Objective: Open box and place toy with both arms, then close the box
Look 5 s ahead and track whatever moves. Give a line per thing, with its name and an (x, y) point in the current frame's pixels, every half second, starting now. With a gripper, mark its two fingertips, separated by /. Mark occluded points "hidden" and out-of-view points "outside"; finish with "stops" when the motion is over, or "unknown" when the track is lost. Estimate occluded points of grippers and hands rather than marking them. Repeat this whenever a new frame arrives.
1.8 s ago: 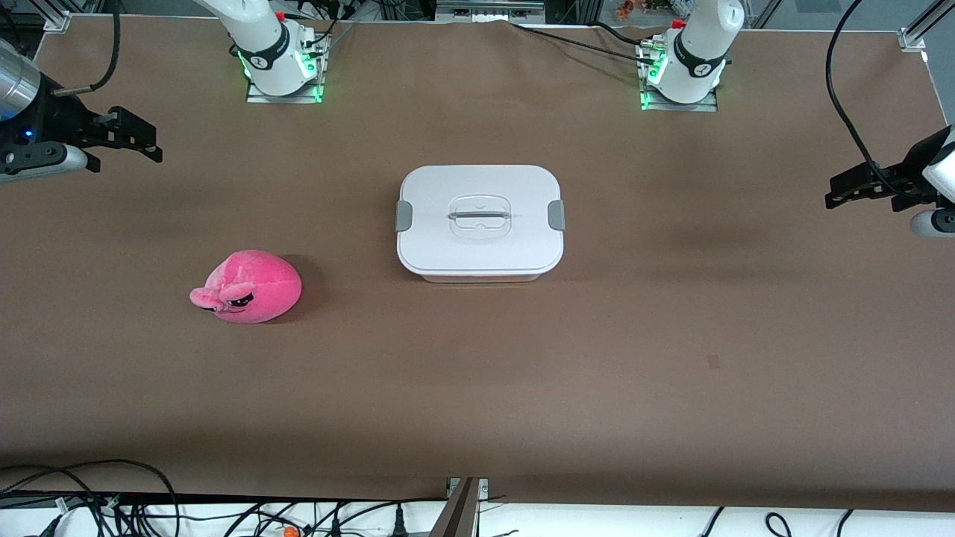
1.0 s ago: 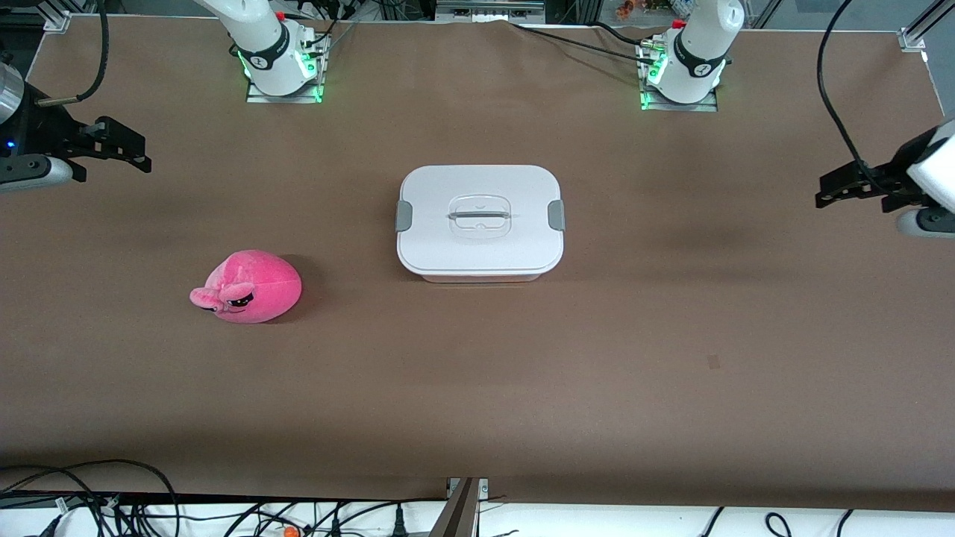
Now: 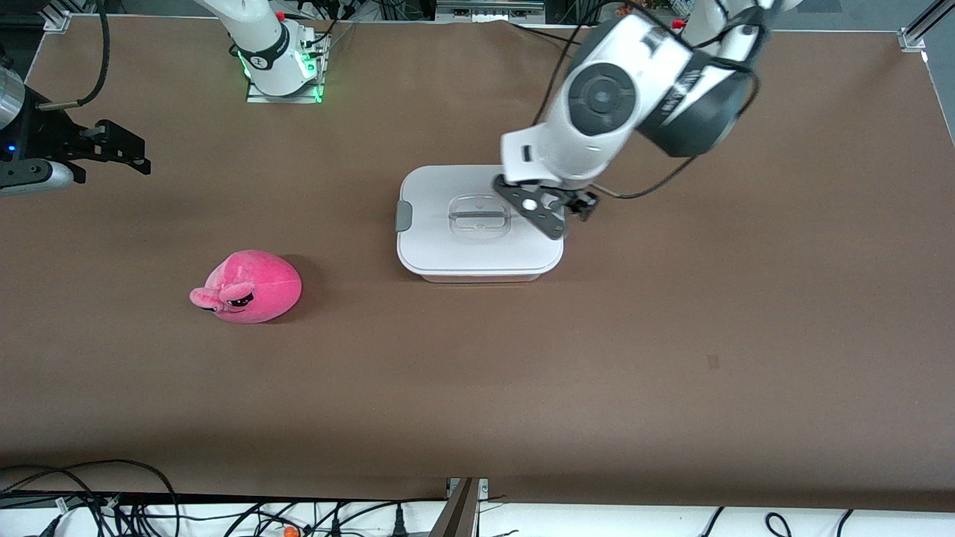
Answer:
white box lid with handle: (479, 219) (479, 219) (479, 219) (480, 219) (480, 218) (508, 220) (545, 224) (582, 227) (694, 247) (798, 261) (827, 260)
robot's left gripper: (530, 178)/(569, 209) (478, 190)/(497, 231) (475, 188)/(483, 228) (476, 185)/(482, 221) (479, 201)/(479, 207) (479, 204)/(479, 207) (482, 199)/(482, 202) (560, 203)/(561, 207) (721, 246)/(722, 250) (828, 251)/(828, 255) (837, 250)/(838, 254)
robot's right gripper: (86, 177)/(146, 170) (87, 188)/(147, 181) (88, 191)/(148, 183) (90, 194)/(150, 186) (103, 202)/(160, 195) (105, 208)/(164, 201) (128, 224)/(184, 216) (142, 246)/(194, 240) (173, 262)/(219, 257) (192, 273)/(236, 267) (208, 277)/(234, 274)

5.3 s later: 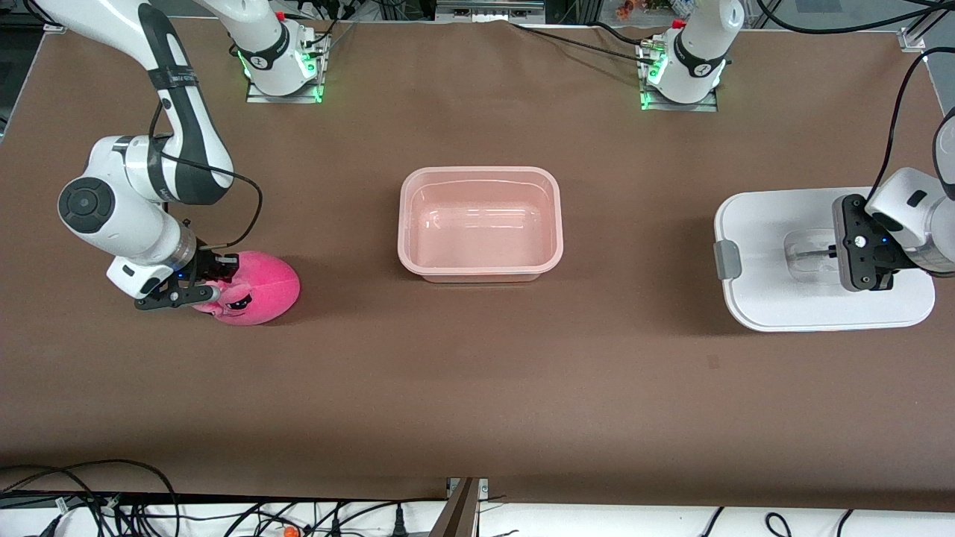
white box lid with handle: (825, 260) (824, 260) (824, 260) (824, 260) (824, 260) (824, 260) (824, 259) (824, 258) (824, 258) (795, 259) (682, 247)
pink plush toy: (249, 288) (255, 282) (292, 250) (364, 223) (411, 210) (444, 206) (453, 220) (463, 233) (494, 230) stops
robot's left gripper: (836, 250)/(837, 254) (835, 250)/(836, 254) (835, 250)/(835, 254) (834, 250)/(835, 254) (834, 250)/(834, 254) (835, 250)/(835, 254) (836, 249)/(836, 253) (835, 249)/(836, 253) (834, 249)/(835, 253) (811, 251)/(811, 255) (687, 237)/(687, 241)
robot's right gripper: (221, 279)/(226, 278) (226, 276)/(229, 275) (268, 242)/(271, 241) (360, 202)/(362, 199) (416, 187)/(416, 184) (444, 192)/(445, 189) (453, 210)/(453, 208) (465, 226)/(466, 218) (483, 239)/(491, 206) (411, 272)/(440, 232) (261, 226)/(309, 189)

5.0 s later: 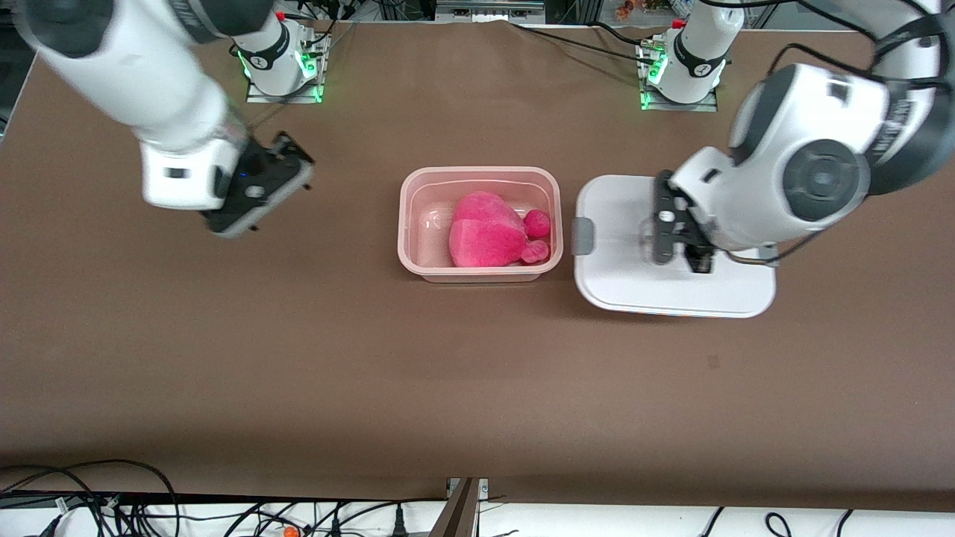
white box lid with handle: (675, 246) (564, 235) (486, 219) stops
robot's left gripper: (679, 237)/(679, 241) (542, 217)/(542, 220) (487, 207)/(487, 210) (481, 206)/(481, 209) (479, 206)/(479, 210) (479, 209)/(479, 212) (479, 210)/(479, 214) (479, 211)/(480, 214) (479, 213)/(479, 216) (478, 214)/(479, 222) (498, 226)/(510, 264)
robot's right gripper: (251, 224)/(300, 187) (163, 182)/(218, 164) (143, 182)/(199, 172) (140, 180)/(197, 172) (133, 180)/(191, 173) (122, 180)/(182, 173) stops

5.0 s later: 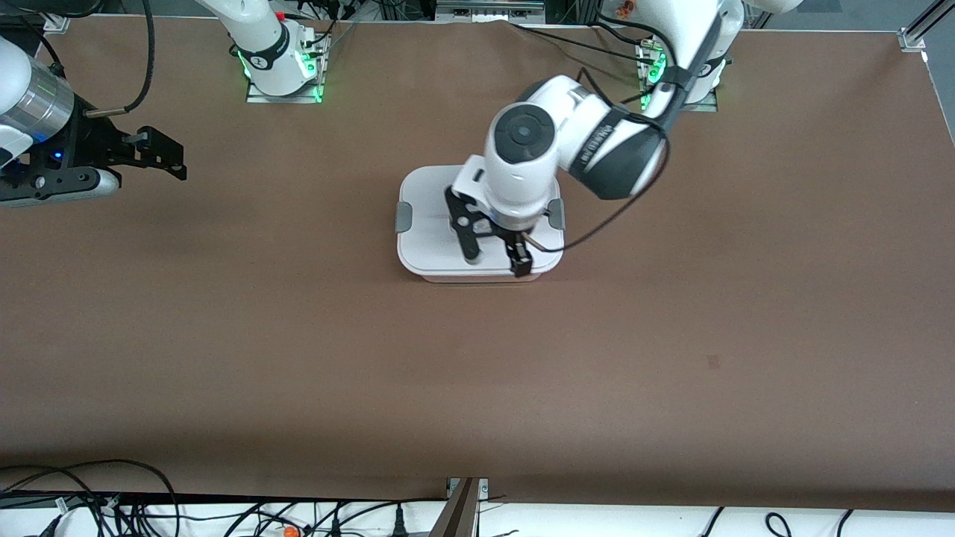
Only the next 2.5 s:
robot's left gripper: (502, 228)/(516, 267) (578, 264)/(605, 306) (693, 296)/(737, 333) (805, 268)/(869, 289) (823, 196)/(890, 203) (815, 199)/(877, 202)

